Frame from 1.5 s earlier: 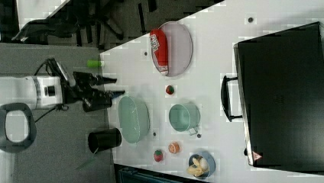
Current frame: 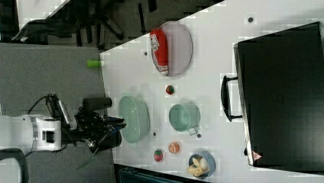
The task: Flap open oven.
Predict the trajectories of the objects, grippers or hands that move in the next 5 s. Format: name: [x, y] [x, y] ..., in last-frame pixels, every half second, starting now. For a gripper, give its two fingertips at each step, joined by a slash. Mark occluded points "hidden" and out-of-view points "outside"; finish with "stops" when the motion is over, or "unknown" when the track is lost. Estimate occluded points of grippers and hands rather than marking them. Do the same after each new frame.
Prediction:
oven door with black handle: [237, 98] [237, 98] [237, 98] [237, 98] [237, 98] [237, 98] [236, 98] [233, 98] [227, 97] stops
black robot gripper: [124, 120]/[127, 125] [145, 112]/[149, 116] [179, 110]/[184, 113] [214, 108]/[219, 109] [224, 105]/[229, 106] [233, 103]/[238, 102] [231, 102]/[237, 101] [225, 100]/[230, 99] [214, 97]/[217, 96] [215, 99]/[218, 98] [216, 98]/[219, 98]

